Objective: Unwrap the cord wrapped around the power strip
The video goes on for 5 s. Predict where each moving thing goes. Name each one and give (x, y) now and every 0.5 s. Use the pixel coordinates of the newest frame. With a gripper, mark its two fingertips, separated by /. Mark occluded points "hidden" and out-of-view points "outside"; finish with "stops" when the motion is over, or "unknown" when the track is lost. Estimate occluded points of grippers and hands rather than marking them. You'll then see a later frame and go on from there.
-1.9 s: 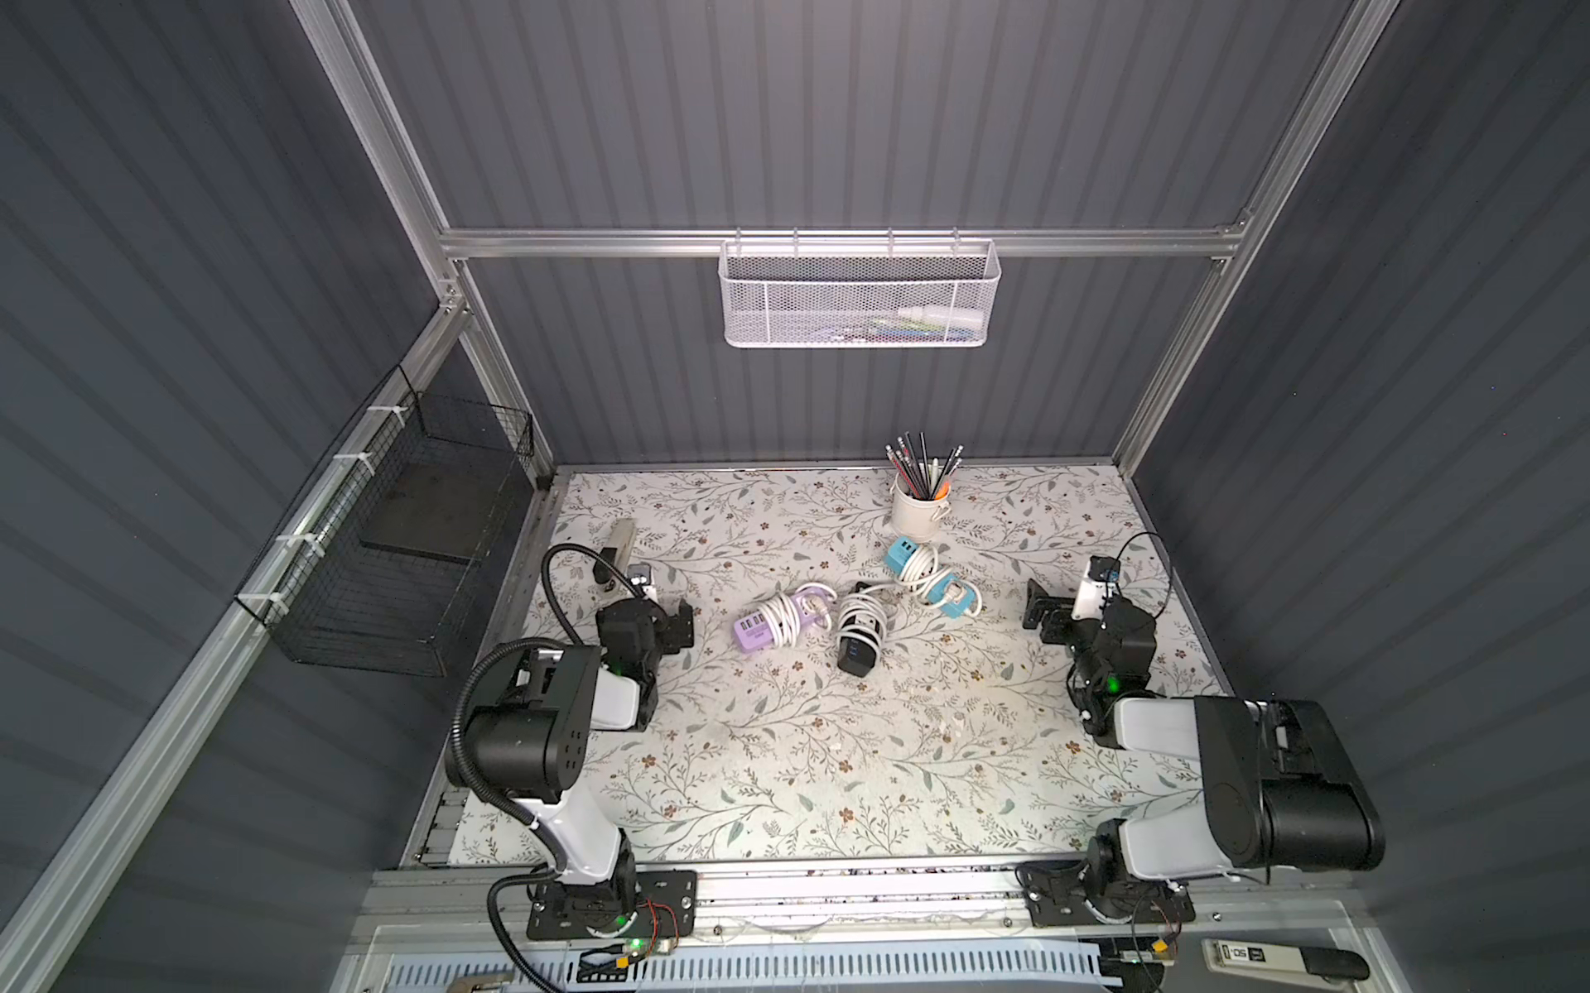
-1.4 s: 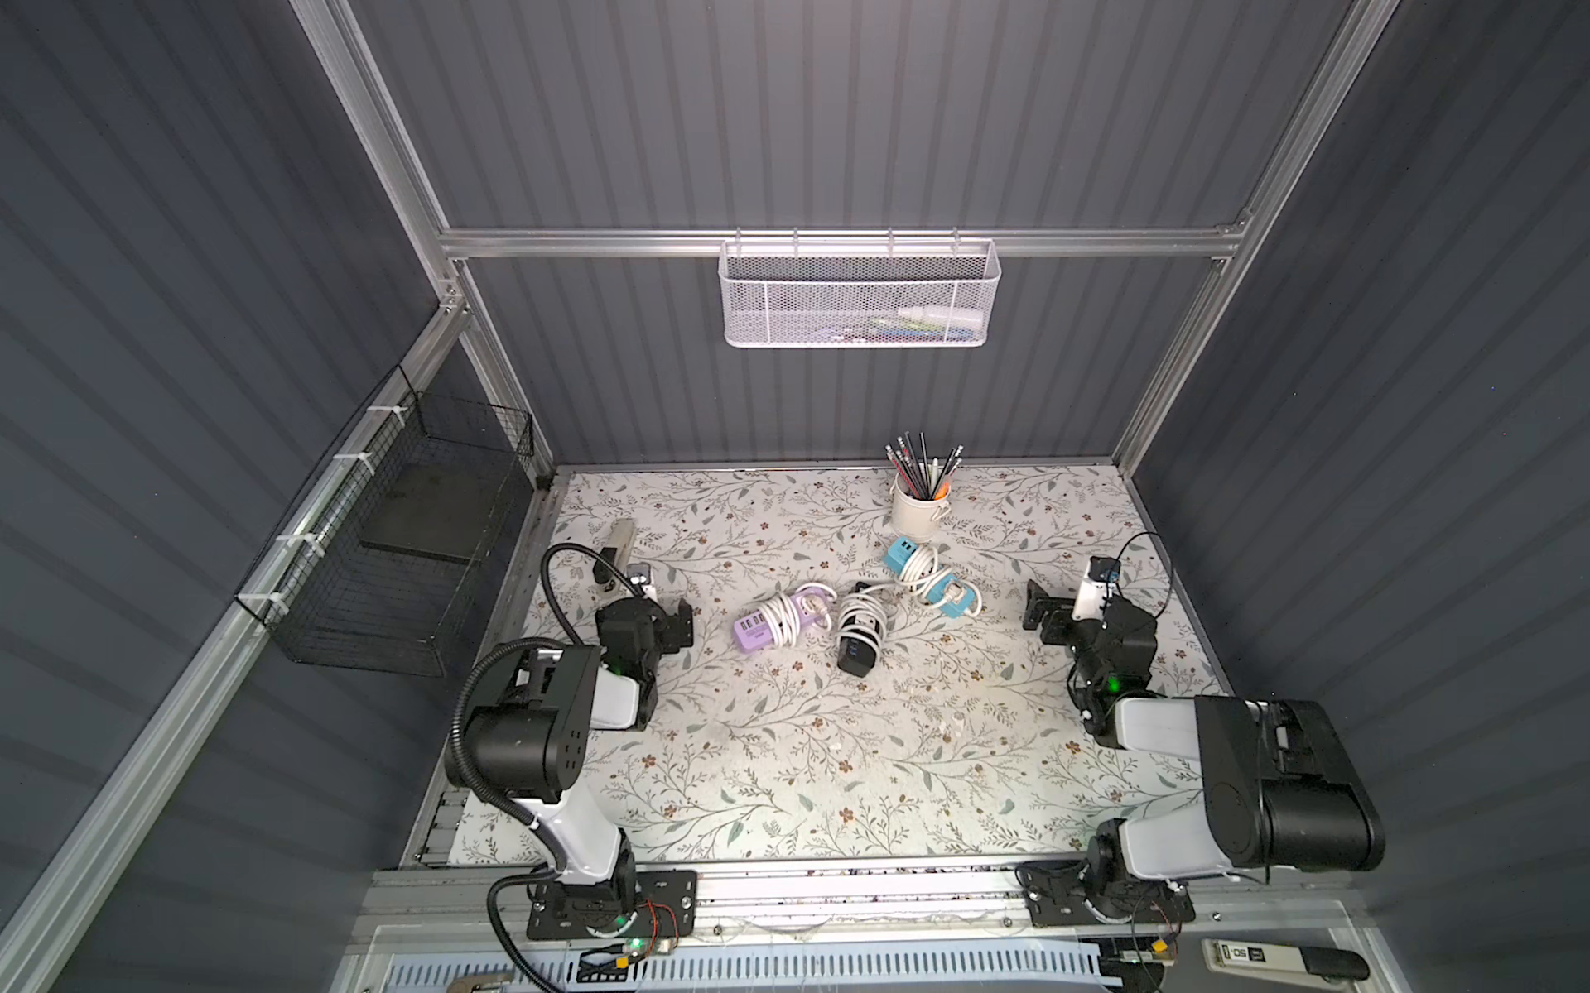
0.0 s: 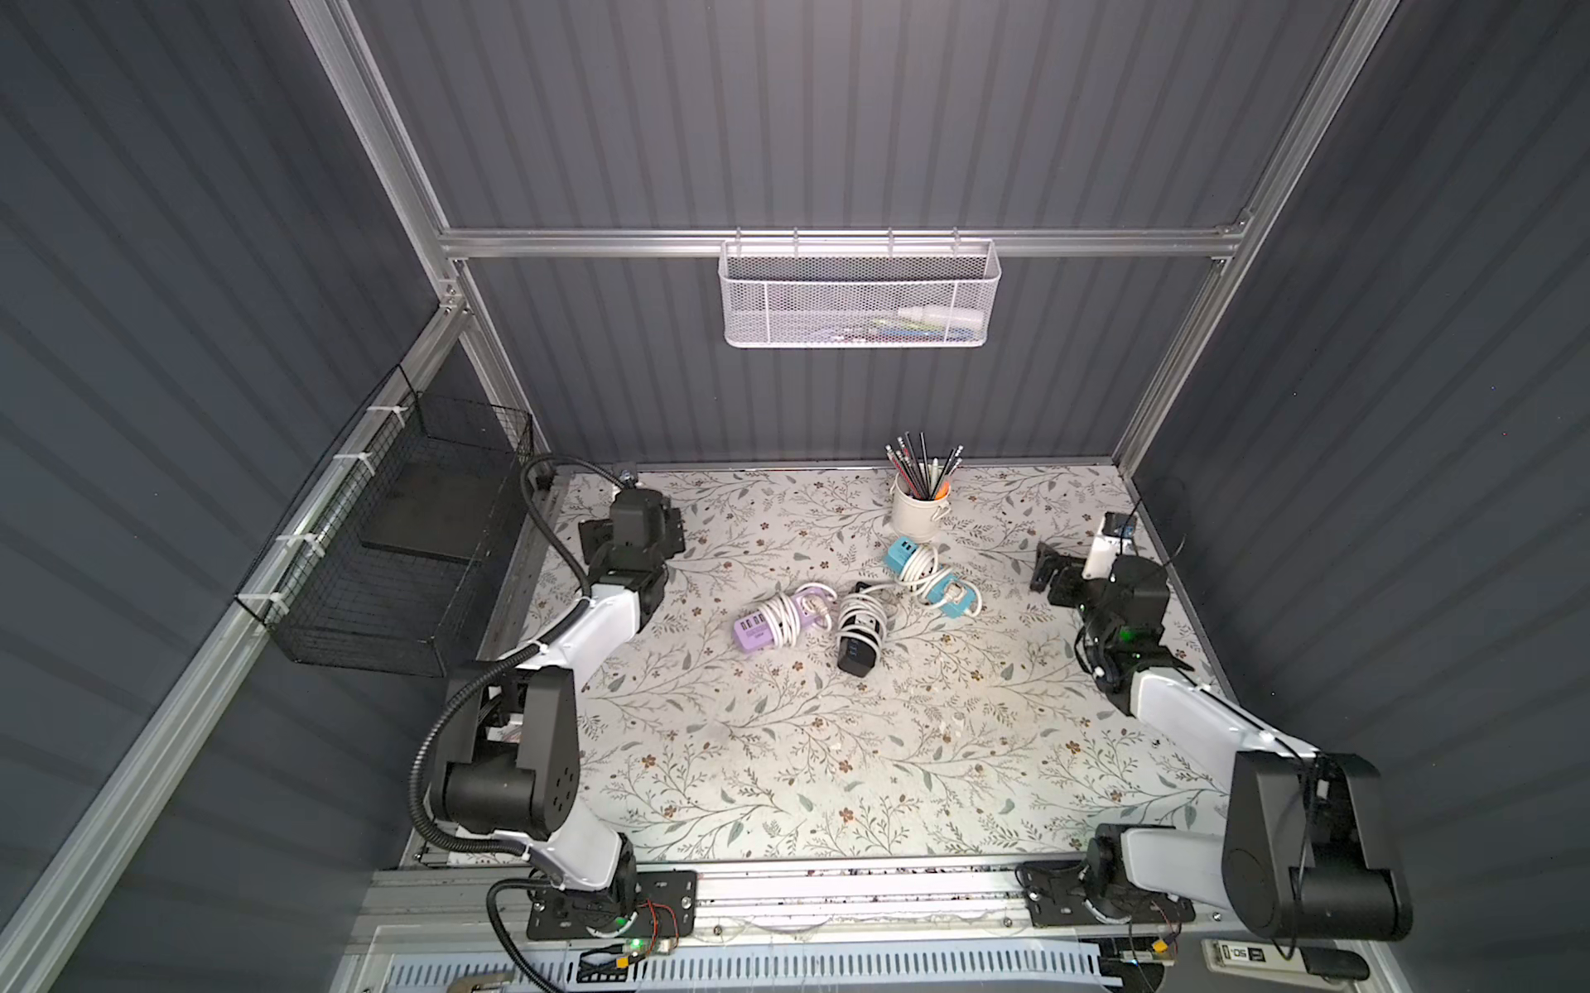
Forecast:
purple power strip with white cord: (783, 618) (783, 618) (783, 618) (783, 618) (783, 618) (784, 617) (790, 613) (776, 582) (782, 544) stops
robot's left gripper: (600, 524)/(662, 516) (640, 522)/(707, 513) (691, 628)/(748, 616) (720, 662)/(763, 644) (732, 646)/(760, 631) (738, 640)/(761, 629) (755, 626)/(761, 624) (745, 610)/(755, 607) (744, 547)/(758, 544) (750, 533)/(764, 531) (753, 531)/(766, 530)
robot's right gripper: (1041, 545)/(1103, 554) (995, 487)/(1054, 493) (938, 544)/(997, 537) (931, 561)/(987, 552) (929, 561)/(983, 553) (926, 562)/(979, 554) (924, 562)/(977, 555) (909, 573)/(961, 562) (862, 565)/(911, 536) (836, 576)/(876, 546) (833, 564)/(855, 548)

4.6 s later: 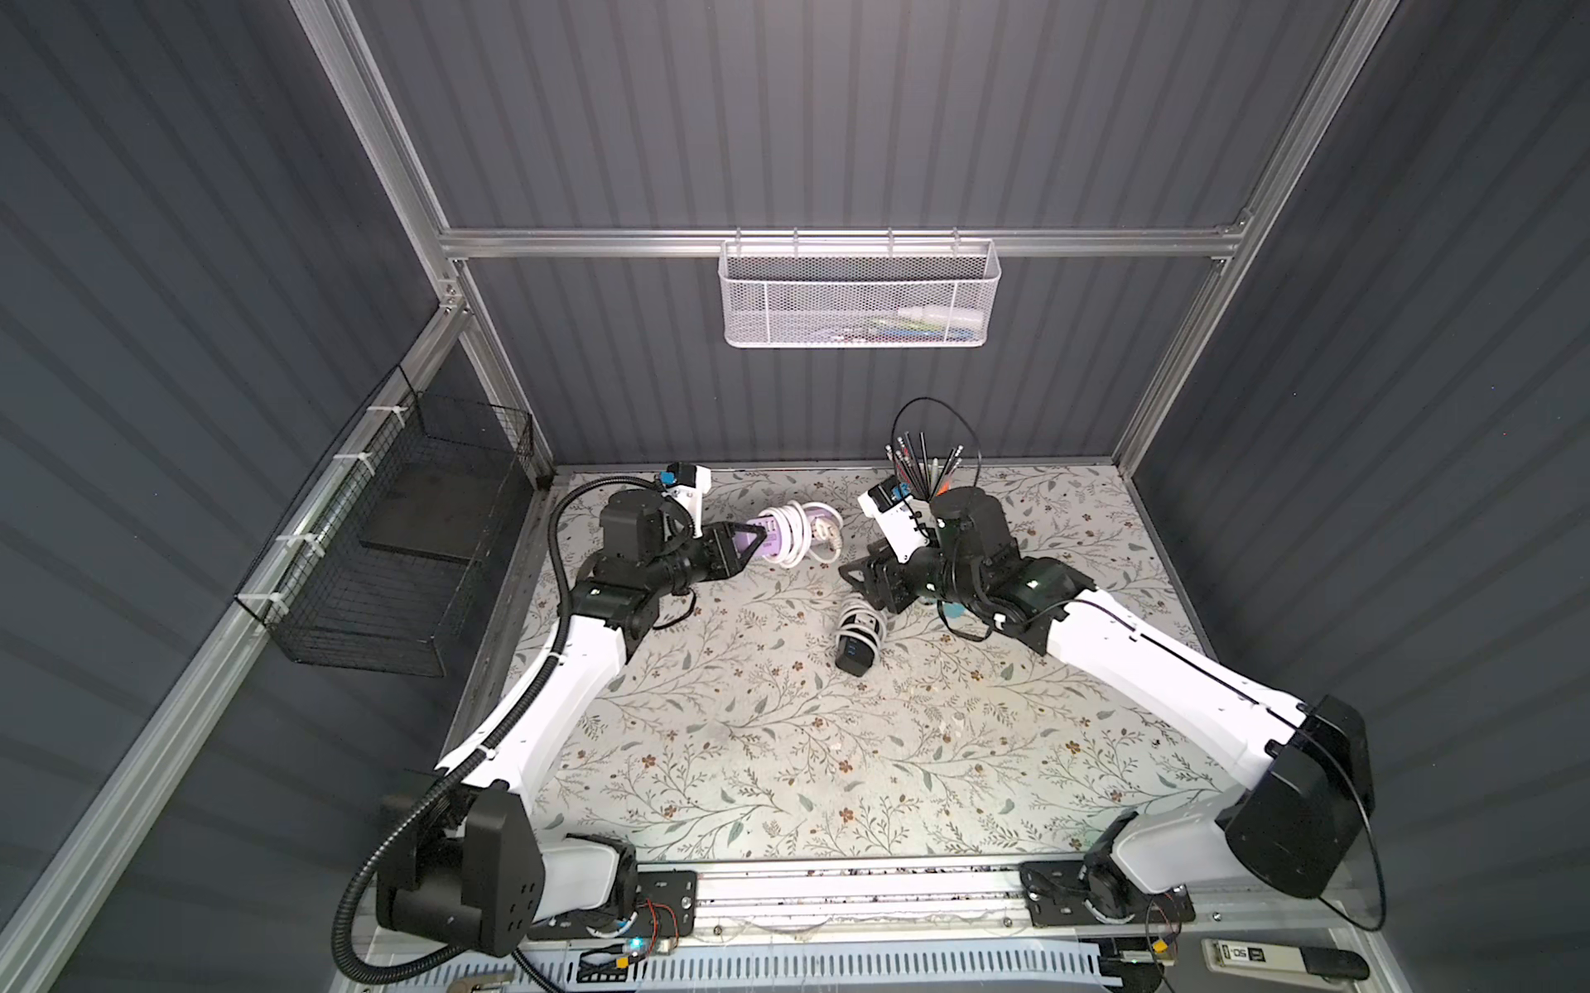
purple power strip with white cord: (785, 534) (788, 535) (790, 536) (795, 529) (799, 532) (803, 535) stops
robot's right gripper: (841, 570)/(868, 550) (831, 559)/(853, 544) (826, 553)/(845, 541) (833, 543)/(848, 535) (838, 542)/(844, 538) (837, 547)/(843, 544) (857, 548)/(863, 545) (851, 546)/(858, 543) (864, 547)/(869, 545) (853, 548)/(859, 545) (871, 542)/(876, 540)

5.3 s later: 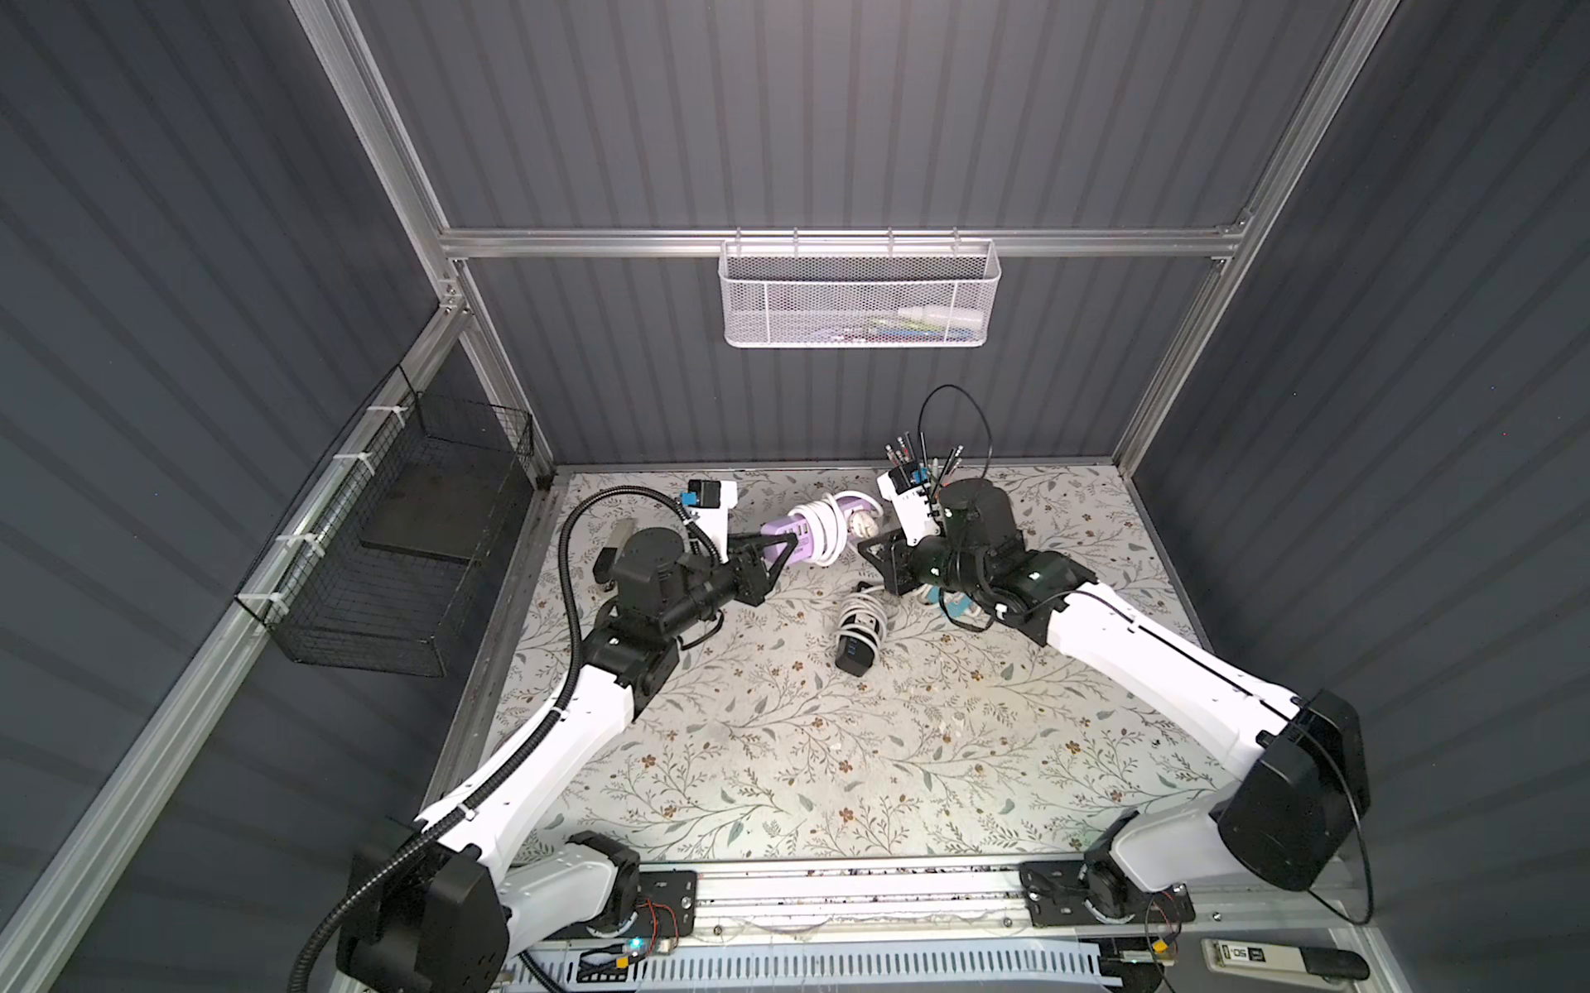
robot's left gripper: (776, 535)/(791, 537) (775, 536)/(791, 539) (777, 536)/(791, 539) (783, 534)/(798, 536) (782, 532)/(796, 533) (764, 533)/(778, 532) (753, 535)/(768, 533) (756, 496)/(772, 495) (787, 516)/(799, 515) (780, 568)/(792, 565) (773, 529)/(788, 528)
robot's right gripper: (860, 547)/(866, 544) (869, 542)/(874, 540) (866, 546)/(872, 544) (880, 561)/(886, 560) (894, 553)/(898, 554) (891, 502)/(892, 505) (937, 446)/(938, 448) (947, 537)/(950, 539) (910, 510)/(914, 513) (951, 427)/(953, 429) (1034, 515)/(1038, 518)

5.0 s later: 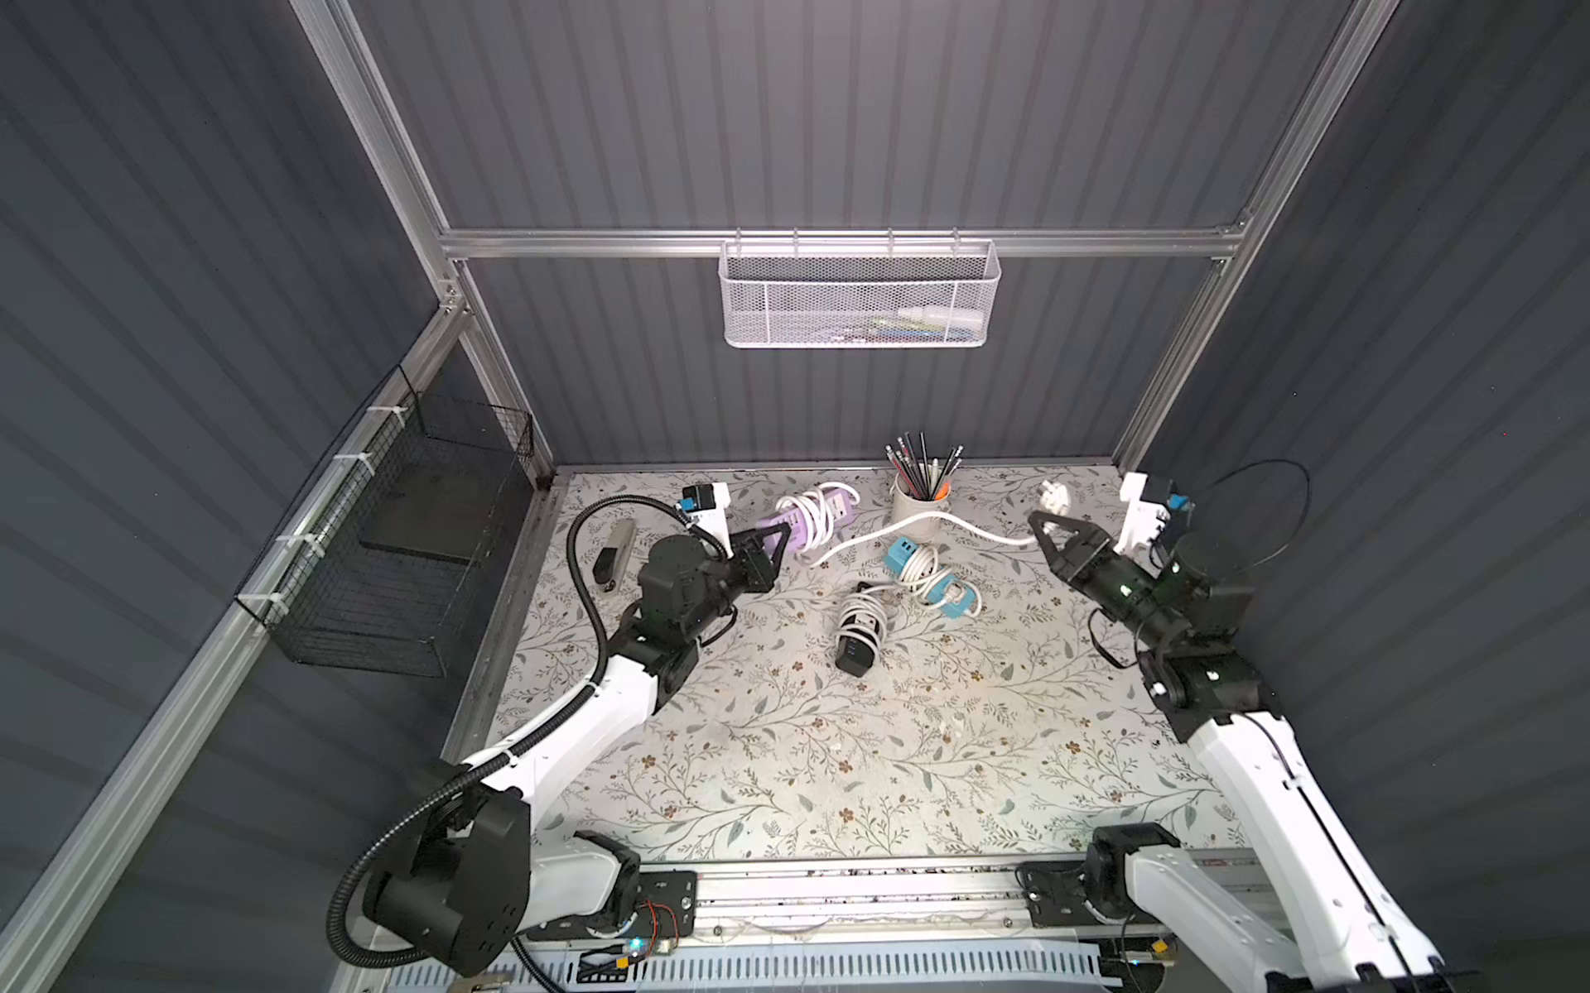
purple power strip with white cord: (805, 521) (846, 523) (888, 525) (929, 526) (917, 522) (904, 517) (902, 514) (902, 512) (902, 504) (899, 505) (886, 494)
robot's left gripper: (773, 529)/(788, 528) (799, 511)/(812, 511) (861, 513)/(871, 518) (882, 528)/(892, 533) (871, 528)/(883, 530) (861, 520)/(875, 521) (859, 525)/(873, 525) (859, 515)/(873, 515) (857, 507)/(871, 506) (859, 508)/(872, 507) (854, 530)/(867, 529)
robot's right gripper: (1034, 515)/(1038, 518) (1058, 626)/(1062, 632) (1065, 646)/(1068, 652) (1057, 624)/(1073, 675) (1000, 580)/(1044, 595) (934, 586)/(986, 557) (923, 578)/(975, 543) (930, 558)/(971, 535) (945, 545)/(948, 544) (958, 538)/(960, 537) (996, 498)/(999, 497)

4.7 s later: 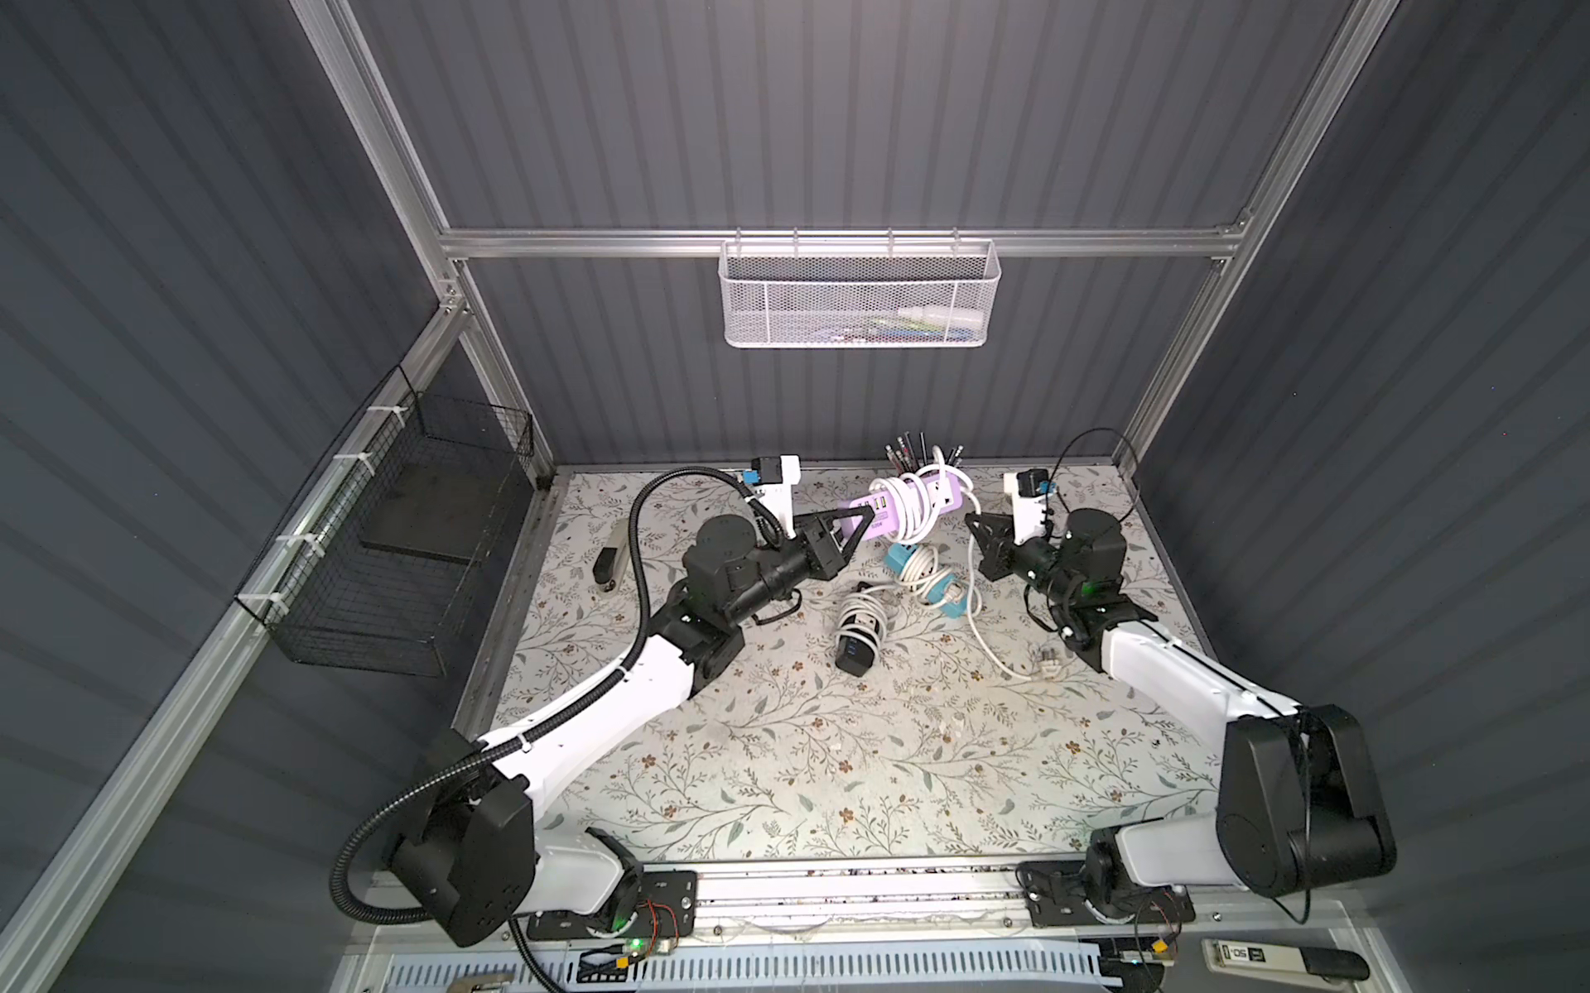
purple power strip with white cord: (897, 509) (880, 484) (862, 459) (908, 529) (885, 555) (850, 538) (842, 506) (856, 505) (864, 497) (869, 486) (882, 486)
robot's left gripper: (860, 513)/(873, 513) (847, 523)/(860, 522) (822, 470)/(834, 469) (861, 526)/(870, 525) (844, 575)/(855, 572) (812, 546)/(827, 545) (802, 515)/(817, 516) (817, 516)/(831, 516) (822, 518)/(836, 518) (827, 497)/(839, 497) (835, 504)/(846, 502)
robot's right gripper: (968, 517)/(971, 516) (1025, 506)/(1028, 505) (1011, 565)/(1014, 565) (996, 548)/(998, 549) (1077, 489)/(1079, 491) (1130, 569)/(1132, 571) (1103, 614)/(1105, 616) (1077, 608)/(1096, 626) (1041, 555)/(1093, 584) (946, 544)/(986, 537) (885, 529)/(918, 505)

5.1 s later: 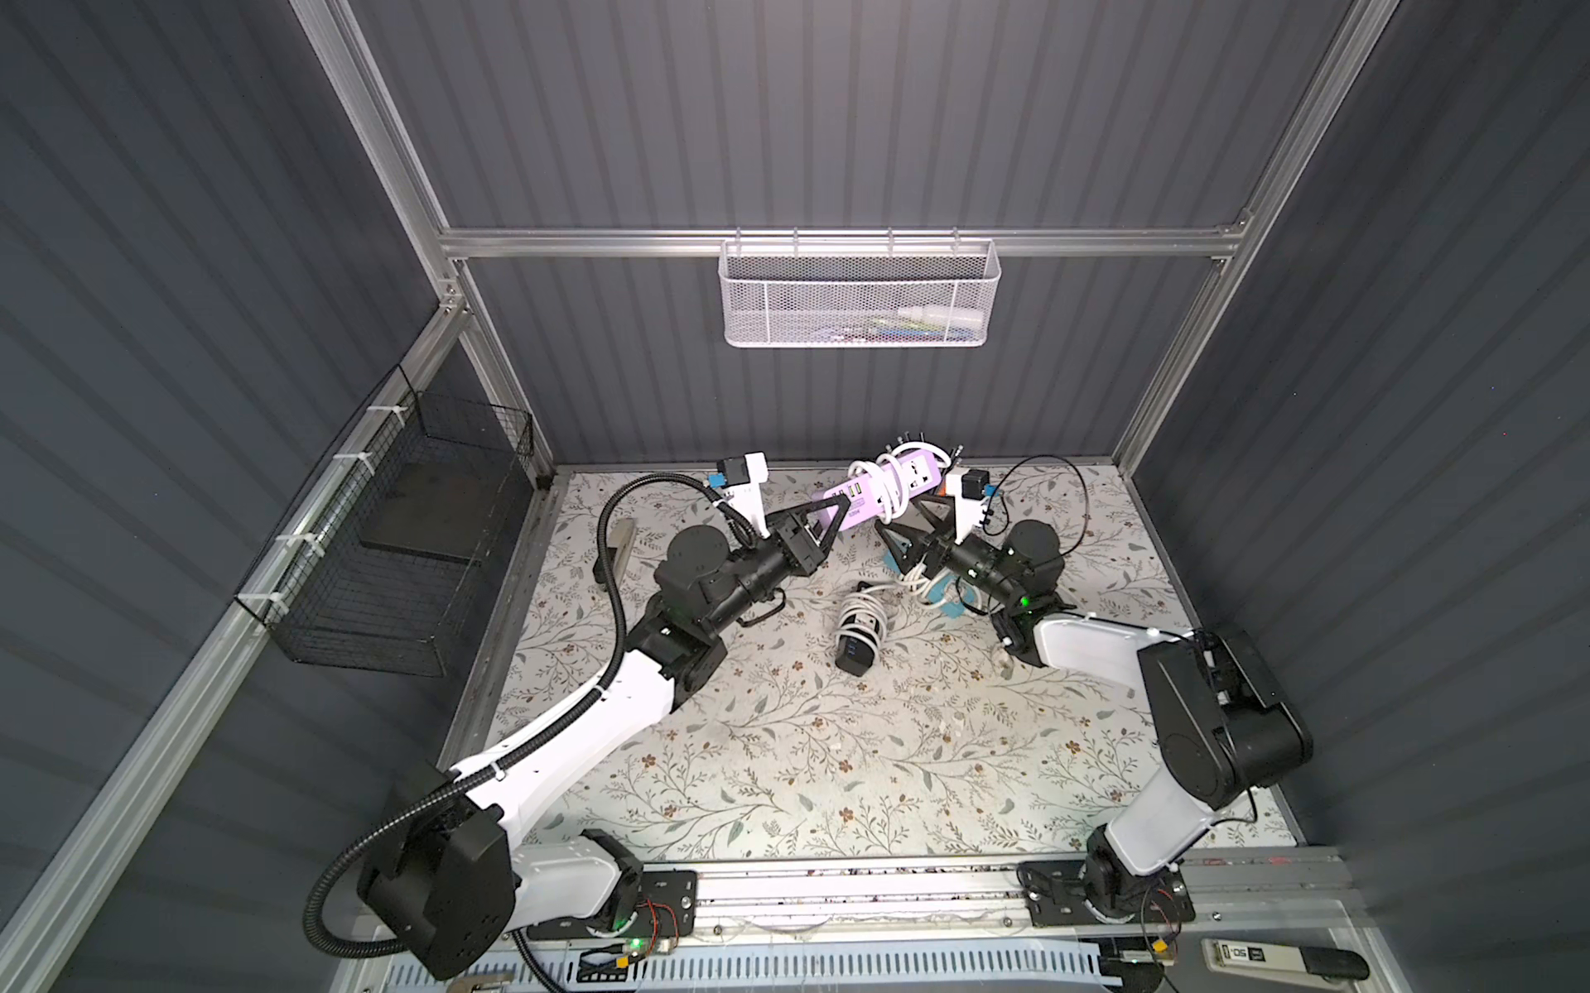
purple power strip with white cord: (885, 487) (885, 474) (885, 474) (885, 479) (880, 502) (872, 479) (885, 464) (891, 511) (869, 536) (832, 500) (830, 484)
robot's left gripper: (836, 503)/(847, 501) (835, 493)/(846, 491) (834, 492)/(845, 491) (836, 495)/(847, 494) (836, 518)/(847, 516) (828, 498)/(841, 497) (837, 473)/(850, 473) (859, 527)/(868, 526) (837, 546)/(849, 544) (783, 496)/(798, 496) (789, 495)/(804, 495)
robot's right gripper: (877, 523)/(910, 497) (859, 495)/(887, 473) (870, 487)/(871, 486) (909, 472)/(910, 471) (985, 440)/(987, 439) (1011, 524)/(1013, 524) (988, 577)/(990, 577) (989, 490)/(991, 491) (1059, 462)/(1062, 463) (1100, 565)/(1103, 567) (1090, 608)/(1092, 610)

